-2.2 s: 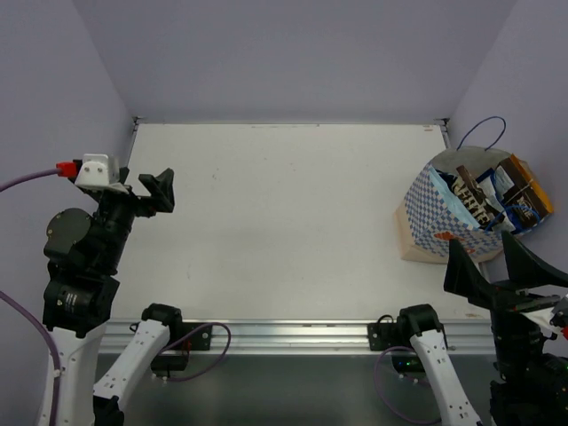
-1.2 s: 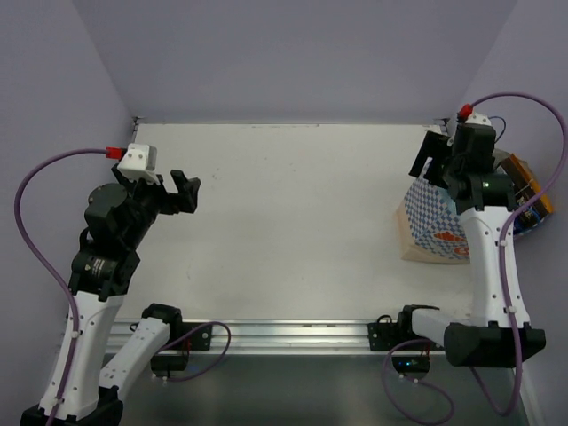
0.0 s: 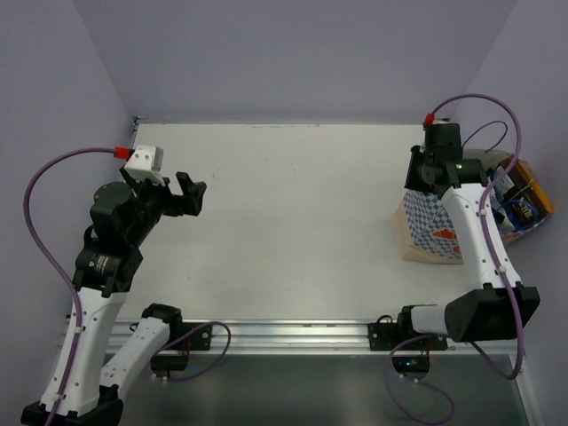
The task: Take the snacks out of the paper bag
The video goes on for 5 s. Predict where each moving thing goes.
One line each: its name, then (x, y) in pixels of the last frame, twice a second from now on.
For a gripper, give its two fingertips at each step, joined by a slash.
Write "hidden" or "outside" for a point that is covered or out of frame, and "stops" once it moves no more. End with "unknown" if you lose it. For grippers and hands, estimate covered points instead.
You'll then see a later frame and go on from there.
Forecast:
blue checkered paper bag: (462, 210) (393, 215) (265, 231) (257, 231) (257, 231) (255, 226) (241, 215) (236, 217) (238, 219) (236, 215) (231, 205)
small blue snack packet: (493, 195) (451, 196) hidden (270, 202) (270, 202) (269, 201) (262, 199) (262, 211) (265, 216) (277, 203) (333, 160)
small blue snack packet: (506, 221) (437, 221) (297, 243) (295, 237) (293, 238) (289, 240) (267, 243) (261, 248) (264, 250) (262, 248) (259, 238)
brown Kettle sea salt chip bag: hidden hidden hidden (260, 223) (260, 223) (258, 221) (243, 217) (238, 221) (239, 224) (238, 219) (237, 208)
light blue and tan chip bag: hidden hidden (259, 246) (248, 244) (248, 244) (244, 241) (222, 233) (213, 236) (216, 239) (217, 234) (217, 225)
brown chip bag with white label: (516, 193) (438, 190) (292, 185) (280, 186) (280, 186) (280, 186) (271, 186) hidden hidden hidden (263, 192)
orange chip bag: (527, 187) (450, 183) (299, 179) (282, 178) (283, 178) (284, 178) (275, 179) (259, 184) (253, 186) (256, 184) (269, 186)
small blue snack packet: hidden hidden hidden (224, 226) (224, 226) (221, 221) (207, 203) (202, 203) (202, 207) (203, 202) (204, 189)
robot's left gripper: (170, 178)/(204, 183) (169, 177)/(204, 183) (161, 178)/(198, 182) (185, 180)/(217, 184) (209, 184)/(224, 186) (221, 188)/(221, 188) (216, 154)/(216, 154) (214, 170)/(214, 171) (215, 174)/(215, 174) (204, 159)/(204, 159) (201, 144)/(201, 144)
robot's right gripper: (409, 184)/(416, 185) (340, 196)/(340, 196) (228, 236)/(237, 227) (260, 216)/(286, 193) (286, 229)/(312, 206) (283, 227)/(309, 204) (270, 213)/(296, 189) (247, 212)/(261, 201) (250, 206)/(259, 200) (263, 192)/(263, 192) (359, 138)/(359, 138)

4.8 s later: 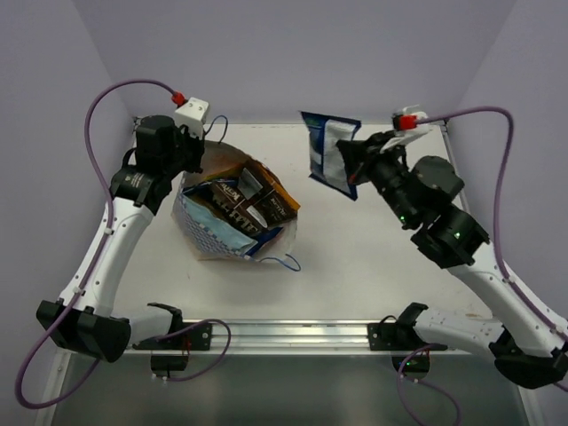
blue checkered paper bag: (233, 206) (229, 203) (239, 208) (239, 209) (236, 210) (234, 211) (233, 211) (234, 208) (236, 204) (243, 204) (245, 206)
small blue snack packet: (332, 154) (335, 169) (328, 193) stops
small blue snack packet: (261, 239) (257, 236) (264, 240) (264, 245) hidden hidden (275, 238) (287, 211) (369, 138) (371, 185) (379, 191)
brown Kettle sea salt chip bag: (237, 209) (238, 207) (243, 210) (246, 211) (246, 210) (247, 209) (248, 207) (243, 203) (240, 201) (247, 205) (249, 205)
light blue and tan chip bag: (217, 225) (217, 224) (224, 228) (225, 232) (229, 231) (232, 230) (231, 228) (224, 225) (220, 222) (224, 225) (225, 225)
brown chip bag with white label: (264, 193) (262, 191) (269, 193) (266, 193) (263, 191) (260, 189) (261, 188) (259, 183) (258, 180) (268, 184) (270, 185)
orange chip bag: (270, 186) (268, 185) (275, 187) (271, 186) (267, 184) (262, 182) (265, 181) (265, 176) (265, 173) (274, 179) (275, 180)
small blue snack packet: (204, 190) (205, 186) (210, 191) (211, 193) (213, 194) (215, 195) (212, 196) (205, 197) (200, 197) (205, 199) (206, 199)
robot's left gripper: (202, 148)/(202, 148) (206, 146)/(206, 146) (213, 154)/(213, 154) (211, 156)/(211, 156) (209, 160)/(209, 160) (211, 163)/(211, 163) (208, 162)/(208, 162) (201, 161)/(201, 161) (201, 162)/(201, 162) (211, 163)/(211, 163) (213, 164)/(213, 164)
robot's right gripper: (337, 141)/(337, 141) (338, 154)/(341, 154) (324, 171)/(346, 176) (270, 240)/(287, 239) (271, 251)/(287, 250) (266, 240)/(284, 242) (278, 236)/(278, 236) (297, 203)/(297, 203) (384, 131)/(384, 131) (367, 171)/(379, 177) (321, 187)/(344, 174)

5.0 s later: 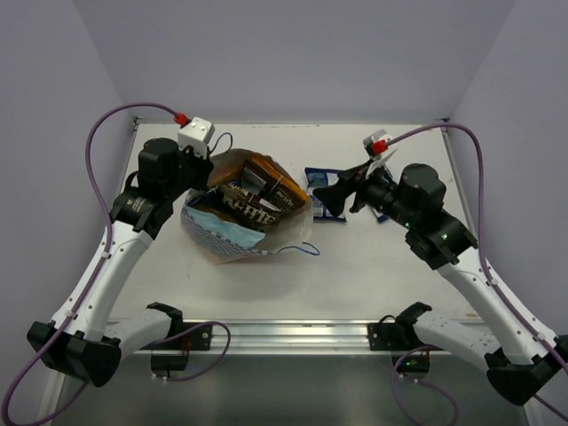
blue checkered paper bag: (245, 206) (245, 207) (245, 209) (242, 211) (237, 213) stops
brown Kettle sea salt chip bag: (249, 205) (248, 207) (248, 207) (254, 190) (302, 111) (351, 96) (333, 126) (330, 145) stops
brown chip bag with white label: (270, 185) (268, 187) (269, 189) (268, 192) (256, 192) stops
orange chip bag: (275, 180) (272, 181) (272, 182) (269, 183) (260, 183) stops
small blue snack packet: (206, 199) (206, 201) (205, 202) (205, 203) (208, 206) (209, 208) stops
robot's left gripper: (213, 164)/(213, 164) (211, 166)/(211, 166) (211, 166)/(211, 166) (204, 168)/(204, 168) (191, 172)/(191, 172) (192, 172)/(192, 172) (196, 173)/(196, 173) stops
robot's right gripper: (315, 189)/(337, 174) (252, 222)/(265, 197) (255, 212)/(256, 210) (257, 185)/(257, 185) (325, 115)/(325, 115) (350, 84)/(350, 84) (315, 114)/(319, 116) (358, 115)/(382, 124) (277, 170)/(297, 141) (237, 239)/(245, 208) (235, 228)/(235, 227)

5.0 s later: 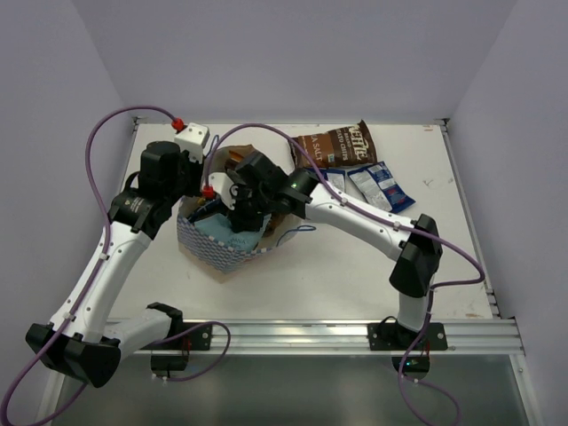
light blue and tan chip bag: (228, 233) (266, 170) (329, 88) (400, 115) (413, 135) (410, 134) stops
brown chip bag with white label: (256, 193) (254, 194) (252, 195) (251, 195) (251, 195) (251, 195) (251, 195) (251, 195) (251, 196) (255, 193) (292, 159)
small blue snack packet: (209, 211) (223, 226) (235, 238) (234, 239) (234, 239) (234, 239) (234, 239) (234, 239) (234, 240) stops
robot's right gripper: (235, 228)/(235, 227) (260, 207)/(260, 206) (359, 102)/(360, 101) (396, 109)/(397, 109) (383, 123)/(406, 120) (296, 131)/(323, 106) (243, 208)/(255, 182) (239, 192)/(253, 165) (237, 200)/(251, 176) (245, 195)/(245, 195) (279, 143)/(279, 143)

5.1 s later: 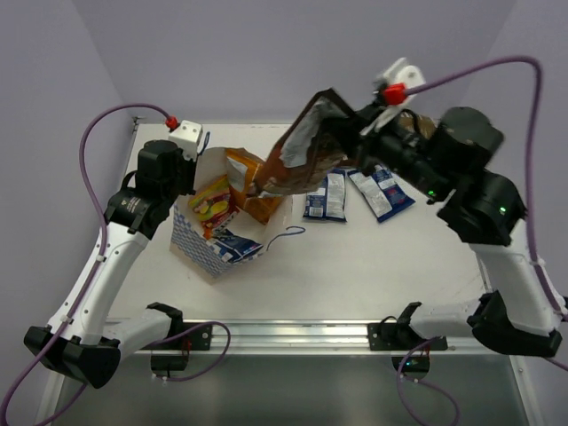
blue checkered paper bag: (230, 214) (228, 213) (228, 213) (228, 213) (228, 213) (228, 212) (228, 212) (227, 212) (218, 208) (214, 199) (221, 196)
brown chip bag with white label: (303, 149) (406, 144) (423, 182) (434, 206) (438, 213) stops
orange chip bag: (253, 185) (251, 185) (251, 185) (251, 185) (252, 185) (253, 185) (255, 185) (271, 180) (360, 144) (367, 208) (330, 263)
small blue snack packet: (234, 246) (233, 247) (233, 247) (233, 247) (232, 247) (232, 247) (233, 248) (236, 249) (237, 246) (229, 235) (228, 231)
red and yellow candy packet: (213, 206) (211, 207) (211, 207) (211, 207) (212, 206) (212, 205) (213, 207) (214, 212) (214, 219) (207, 204) (208, 197)
robot's left gripper: (188, 171)/(188, 171) (186, 172)/(186, 172) (188, 172)/(188, 172) (189, 172)/(189, 172) (190, 172)/(190, 172) (194, 171)/(194, 171) (195, 171)/(195, 171) (191, 170)/(191, 170) (176, 166)/(176, 166) (172, 153)/(172, 153) (186, 160)/(186, 160)
robot's right gripper: (326, 118)/(326, 118) (431, 125)/(431, 125) (436, 164)/(436, 164) (441, 189)/(458, 217) (377, 164)/(407, 171) (245, 171)/(264, 140) (239, 190)/(249, 168) (249, 168)/(249, 168) (381, 129)/(381, 129) (347, 194)/(347, 194) (355, 241)/(375, 242)

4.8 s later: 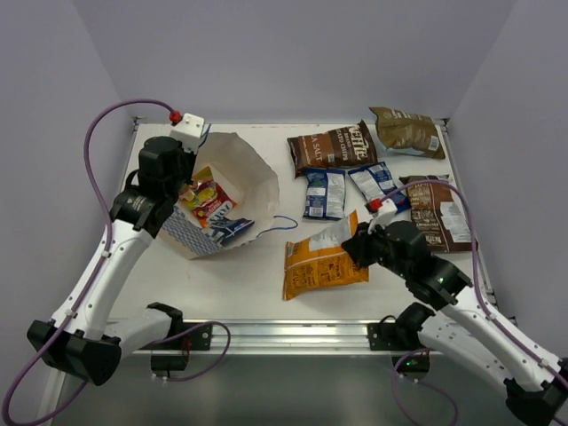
blue checkered paper bag: (220, 196) (222, 196) (225, 208) (225, 217) (225, 225) (225, 224) (225, 234) (227, 226) (223, 220) (216, 216) (212, 210)
orange chip bag: (325, 259) (342, 271) stops
small blue snack packet: (228, 230) (227, 233) (227, 241) (226, 250) (226, 260) (226, 259) (238, 264) (229, 246) (243, 204) (267, 197) (275, 204)
red and yellow candy packet: (207, 197) (212, 198) (218, 201) (219, 208) (220, 214) (222, 215) (229, 217) (225, 223) (223, 230) (211, 227) (206, 222)
robot's left gripper: (182, 157)/(182, 157) (194, 161)/(194, 161) (200, 166)/(200, 166) (200, 176)/(200, 176) (205, 176)/(205, 176) (207, 176)/(207, 176) (214, 179)/(214, 179) (207, 178)/(207, 178) (186, 176)/(186, 176) (159, 181)/(159, 181) (175, 167)/(175, 167)
robot's right gripper: (342, 244)/(345, 243) (358, 215)/(388, 218) (239, 219)/(260, 196) (217, 262)/(238, 246) (222, 257)/(244, 240) (232, 263)/(245, 235) (239, 287)/(246, 259) (247, 263)/(247, 263) (265, 219)/(265, 219) (299, 165)/(299, 164) (283, 196)/(306, 181)

